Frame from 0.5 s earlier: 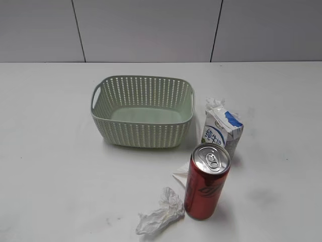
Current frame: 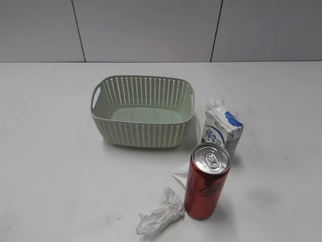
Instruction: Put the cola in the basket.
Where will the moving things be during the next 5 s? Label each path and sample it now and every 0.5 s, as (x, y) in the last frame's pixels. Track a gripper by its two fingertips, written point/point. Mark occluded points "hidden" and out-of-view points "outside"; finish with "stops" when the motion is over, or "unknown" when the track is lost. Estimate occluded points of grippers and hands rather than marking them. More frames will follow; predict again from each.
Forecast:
red cola can: (207, 181) (207, 181) (207, 181) (207, 181) (207, 181) (207, 182) (205, 176) (182, 124) (159, 72) (148, 86) (146, 104)
long crumpled white tissue: (161, 213) (161, 213) (161, 213) (161, 213) (161, 213) (160, 213) (154, 216) stops
robot's right gripper: outside outside outside (286, 171)/(312, 151) (200, 174)/(227, 149) (194, 192)/(219, 168) (202, 195)/(221, 176) (181, 107)/(201, 89) (150, 41)/(169, 22) (144, 96)/(151, 77) (145, 111)/(149, 93)

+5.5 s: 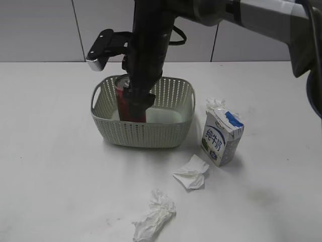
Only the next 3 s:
robot's right gripper: (135, 115)/(142, 92) (132, 86)/(140, 62) (197, 2)/outside outside outside outside outside

